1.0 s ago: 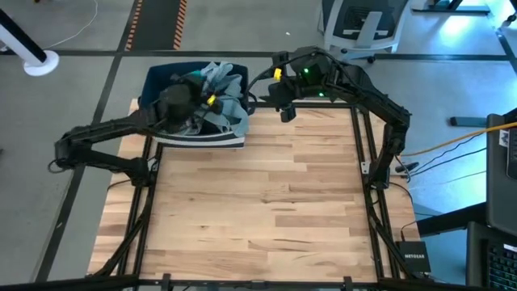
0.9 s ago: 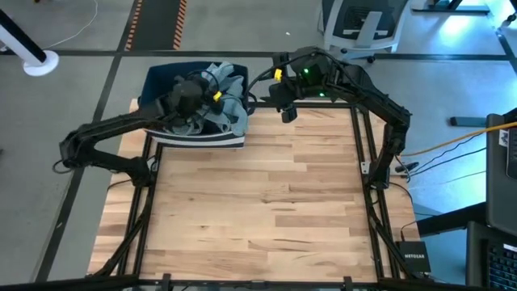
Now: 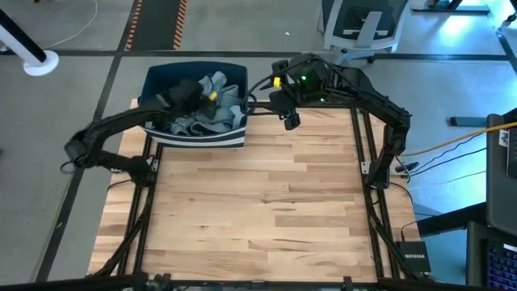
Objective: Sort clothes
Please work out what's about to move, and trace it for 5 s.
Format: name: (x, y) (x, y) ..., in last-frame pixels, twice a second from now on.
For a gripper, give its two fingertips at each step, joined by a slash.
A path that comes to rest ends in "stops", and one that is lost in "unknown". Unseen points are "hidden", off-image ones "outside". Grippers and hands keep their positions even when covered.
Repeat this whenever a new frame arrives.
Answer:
robot's left gripper: (199, 100)/(207, 104) (189, 87)/(196, 92) (215, 128)/(217, 137) (216, 165)/(216, 171) (218, 181)/(218, 183) (219, 178)/(219, 178) (209, 175)/(209, 175) (205, 173)/(205, 173) (199, 169)/(199, 169) stops
robot's right gripper: (264, 107)/(260, 90) (267, 111)/(263, 94) (275, 128)/(270, 110) (290, 141)/(288, 124) (302, 166)/(302, 151) (302, 168)/(303, 159) (310, 168)/(310, 166) (315, 169)/(315, 168) (320, 168)/(320, 167) stops

